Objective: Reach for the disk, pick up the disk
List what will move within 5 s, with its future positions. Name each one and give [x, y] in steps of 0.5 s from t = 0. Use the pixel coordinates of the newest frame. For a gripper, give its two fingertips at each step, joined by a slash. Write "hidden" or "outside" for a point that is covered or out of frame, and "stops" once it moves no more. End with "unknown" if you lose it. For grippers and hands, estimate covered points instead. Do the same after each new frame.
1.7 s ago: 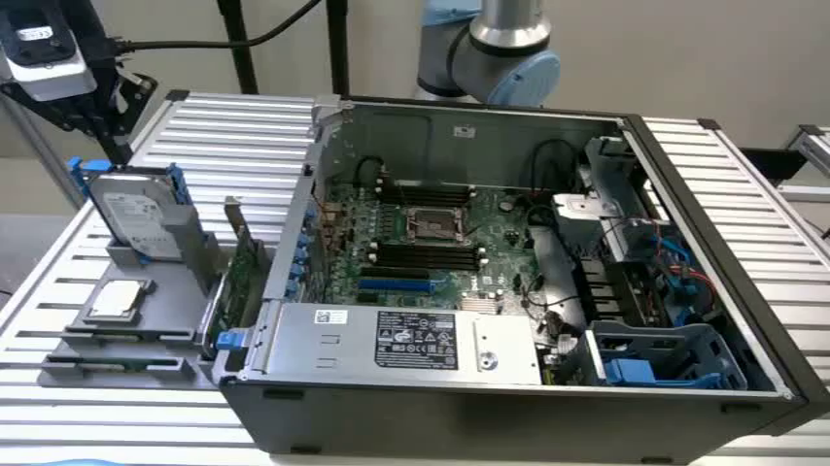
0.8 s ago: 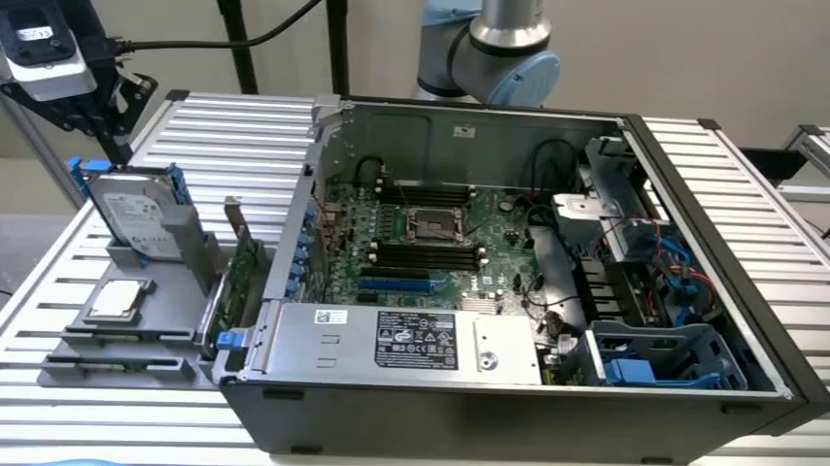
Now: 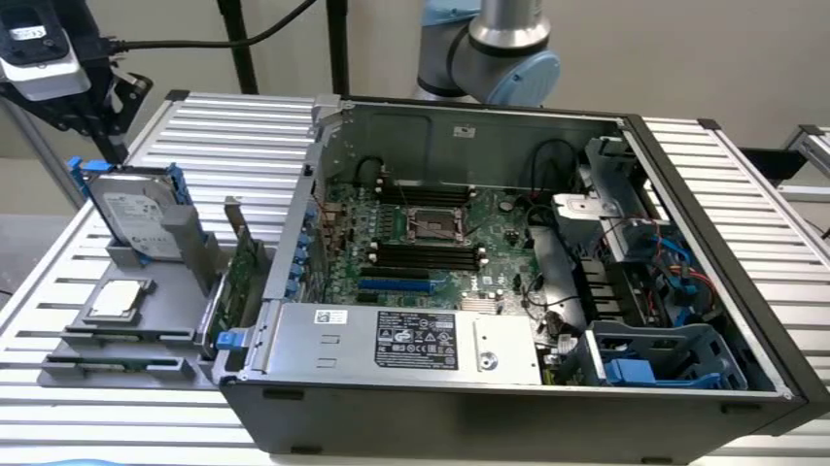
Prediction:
gripper: [119, 159]/[118, 159] [101, 155]/[100, 155] [92, 149]/[92, 149] stops

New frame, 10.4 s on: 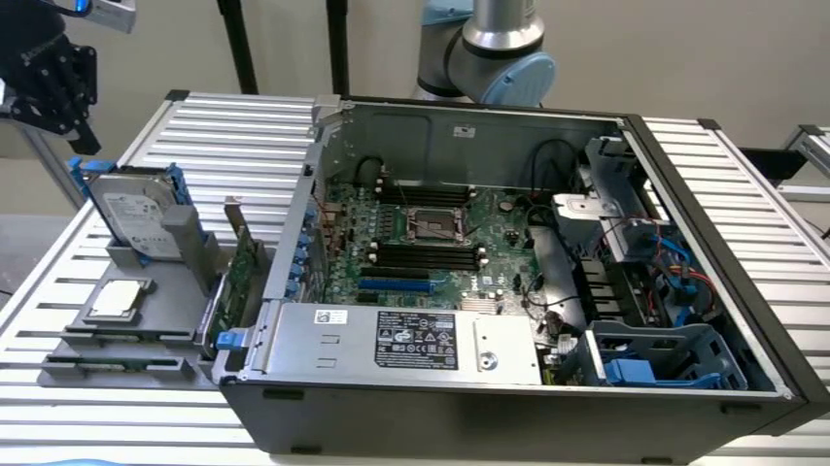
gripper: [90, 150]/[90, 151] [96, 146]/[87, 156] [104, 143]/[87, 164] [108, 149]/[90, 171] [110, 154]/[93, 176] [112, 159]/[96, 182] [114, 165]/[99, 187] [116, 170]/[101, 192] [117, 174]/[102, 197] stops

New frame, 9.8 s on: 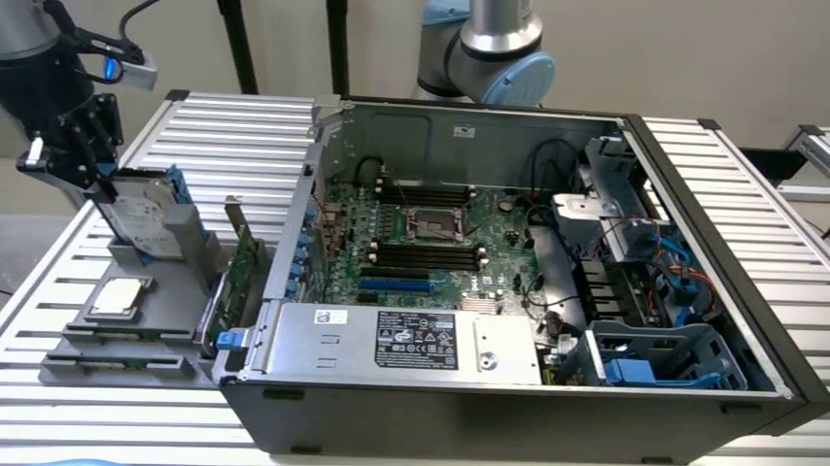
hard disk in blue caddy: [145, 215] [145, 215] [145, 215] [145, 215] [145, 215] [144, 213] [141, 209] [136, 197] [129, 183] [122, 167] [116, 148]
gripper: [118, 186]/[109, 200] [117, 187]/[108, 201] [117, 187]/[108, 201] [117, 187]/[108, 201] [117, 187]/[108, 201] [117, 186]/[108, 200] [113, 180]/[103, 193] [105, 167]/[95, 180] [96, 150]/[85, 164] [85, 133]/[74, 146] [76, 114]/[64, 128]

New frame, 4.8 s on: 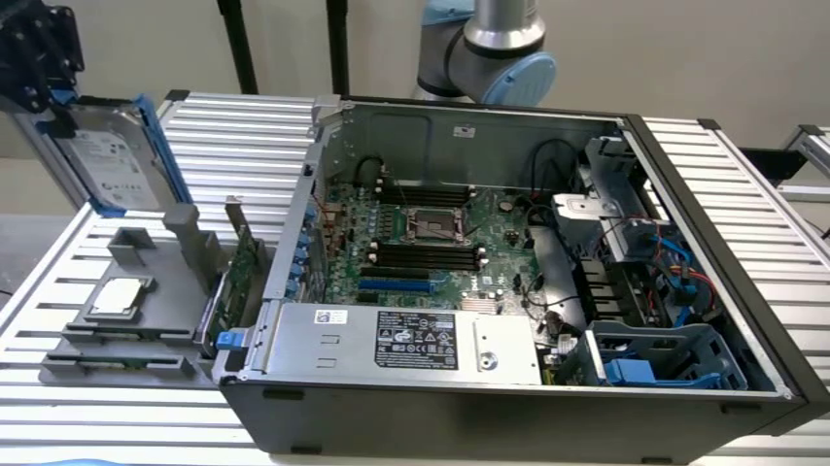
hard disk in blue caddy: [118, 155] [113, 138] [117, 120] [126, 101] [143, 90] [160, 79] [182, 72] [204, 68] [228, 64] [253, 63] [276, 66]
gripper: [80, 122]/[68, 135] [72, 103]/[60, 116] [75, 83]/[63, 96] [86, 63]/[73, 76] [100, 46]/[88, 58] [118, 34]/[106, 47] [137, 24]/[126, 37] [158, 16]/[148, 29] [182, 12]/[172, 25] [207, 10]/[198, 23] [232, 11]/[225, 25]

